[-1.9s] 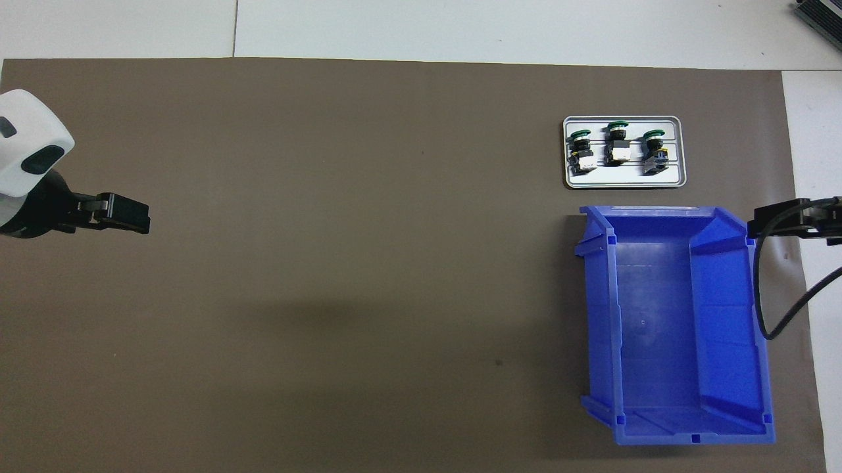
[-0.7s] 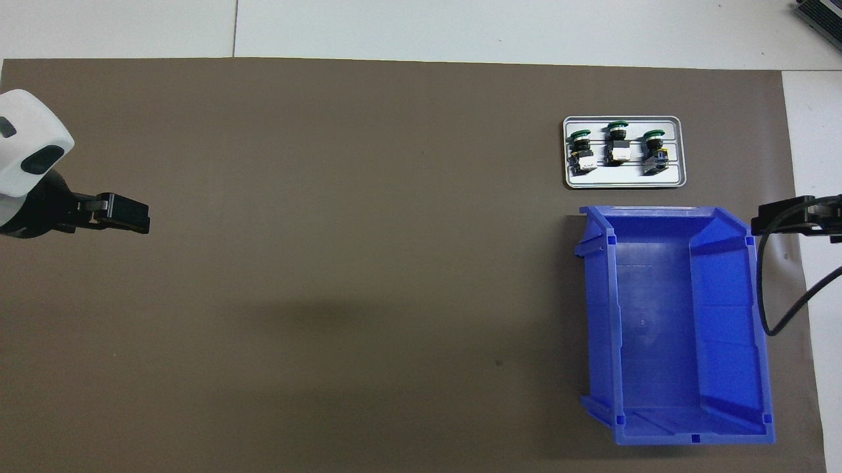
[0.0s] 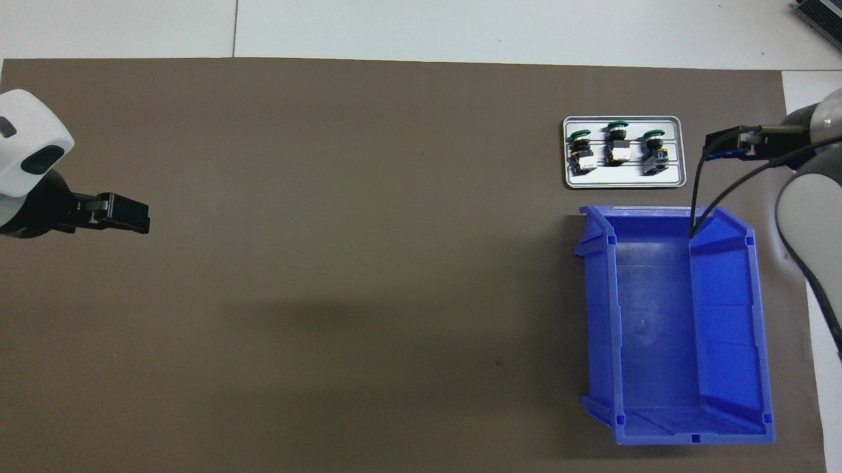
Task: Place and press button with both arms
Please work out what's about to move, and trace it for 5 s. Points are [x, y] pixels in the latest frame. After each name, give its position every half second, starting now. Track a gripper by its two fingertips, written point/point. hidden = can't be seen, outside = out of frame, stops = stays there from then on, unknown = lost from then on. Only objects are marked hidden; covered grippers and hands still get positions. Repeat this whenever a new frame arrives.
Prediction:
green-capped push button: [617, 143] [617, 143] [617, 143] [617, 143] [617, 143] [621, 135] [595, 127] hidden hidden [376, 242] [371, 254]
robot's right gripper: [777, 165]/[712, 159] [676, 125]/[627, 121] [648, 130]/[604, 126] [638, 141]/[601, 137] [628, 146]/[603, 144] [635, 135]/[616, 130] [622, 125]/[610, 105] [500, 173]/[497, 150] [406, 234]/[409, 212] [369, 256]/[371, 235] [369, 267]/[370, 245]

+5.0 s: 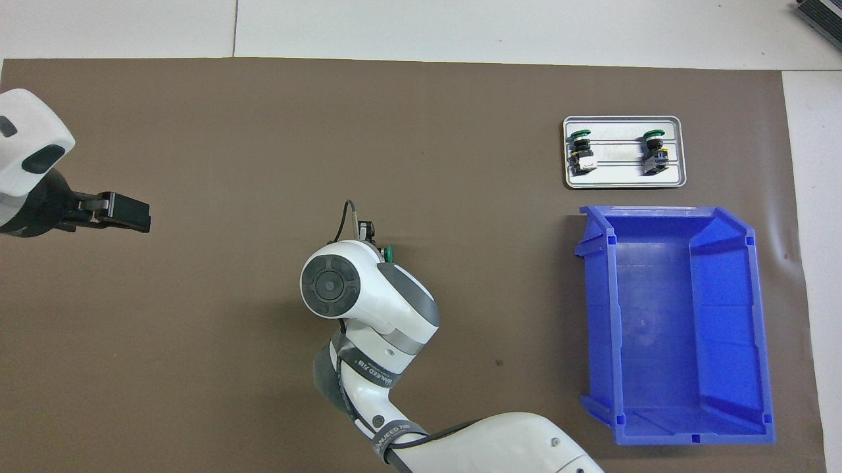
robot's left gripper: [141, 223]/[72, 223] [147, 211]/[77, 209] [227, 214]/[165, 200] [322, 226]/[279, 192] [353, 239]/[328, 192] [380, 265]/[366, 219] [384, 266]/[372, 225] [391, 272]/[381, 233] [392, 275]/[383, 239] [393, 277]/[384, 244] [394, 271]/[389, 251]
robot's right gripper: [369, 267]/[370, 245] [388, 253]/[385, 205] [502, 223]/[484, 169] [652, 195]/[612, 148] [721, 236]/[659, 212] [791, 253]/[724, 235] outside/[777, 227] outside/[768, 224] [831, 239]/[756, 224] stops

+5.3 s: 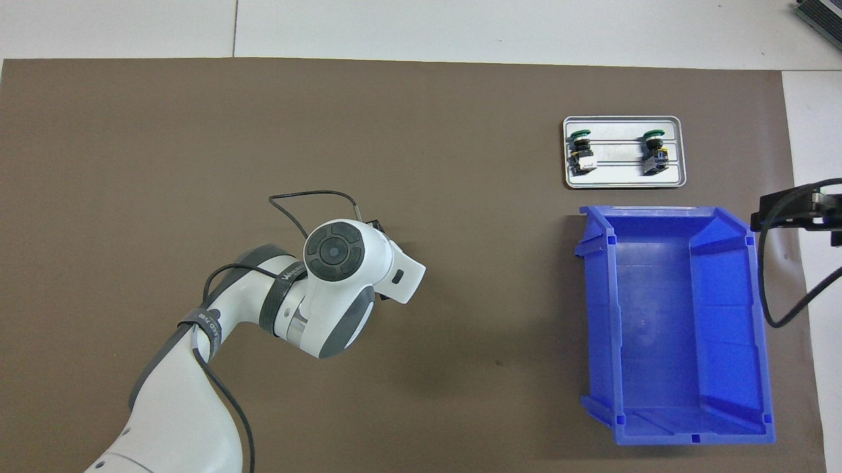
green-capped push button: hidden hidden [350, 212] [322, 208] [293, 204] [277, 224] [268, 237] [266, 238] [279, 241] [307, 251] [339, 263]
robot's left gripper: [392, 268]/[387, 250] [385, 251]/[379, 233] [362, 218]/[353, 200] [330, 200]/[322, 183] [296, 212]/[291, 194] [283, 235]/[278, 217] [278, 244]/[273, 226] [277, 244]/[273, 225] [287, 244]/[282, 224] [325, 258]/[320, 237] [352, 268]/[347, 248]

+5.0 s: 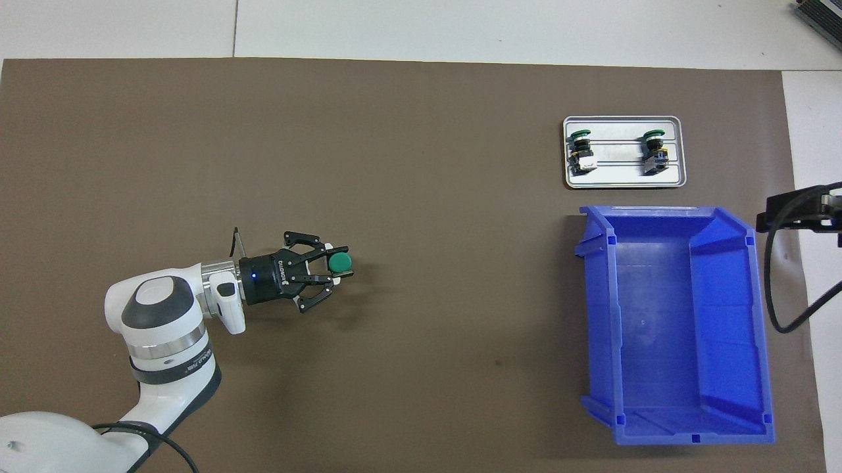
green-capped push button: [339, 263] [351, 266] [361, 273] [364, 279] [364, 279] [364, 279] [362, 277] [358, 274] stops
robot's left gripper: [352, 268]/[347, 248] [369, 274]/[364, 254] [372, 278]/[367, 258] [375, 283]/[370, 263] [375, 283]/[370, 263] [374, 283]/[370, 263] [371, 286]/[364, 259] [368, 291]/[358, 253] [352, 279]/[342, 241] [319, 251]/[310, 212] [284, 233]/[273, 193]

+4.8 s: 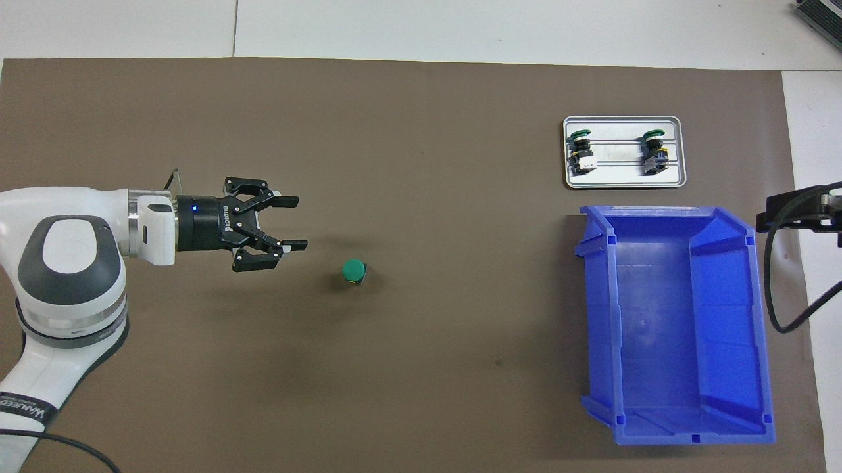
robot's left gripper: [301, 240]/[292, 200] [263, 234]/[250, 195] [246, 244]/[221, 219] [293, 256]/[261, 248] [322, 271]/[321, 271] [335, 253]/[334, 253] [353, 257]/[353, 257] [354, 262]/[353, 262] [355, 260]/[354, 260] [354, 257]/[353, 257] [340, 240]/[340, 240]

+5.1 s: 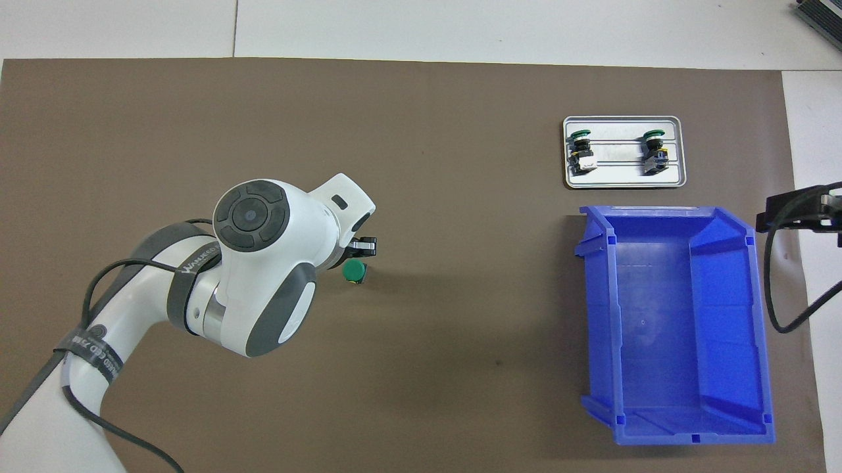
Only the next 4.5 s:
robot's left gripper: [331, 231]/[331, 231] [217, 189]/[207, 190] [127, 192]/[59, 193] [100, 194]/[21, 194] [111, 200]/[35, 201] [123, 209]/[48, 209] [114, 210]/[39, 211] stops
robot's right gripper: [840, 238]/[763, 224] [839, 238]/[763, 224] [839, 238]/[763, 224] [839, 238]/[763, 224] [803, 245]/[726, 239] [591, 237]/[525, 223] [450, 263]/[402, 231] [401, 271]/[359, 237] [386, 285]/[342, 254] [383, 278]/[342, 249]

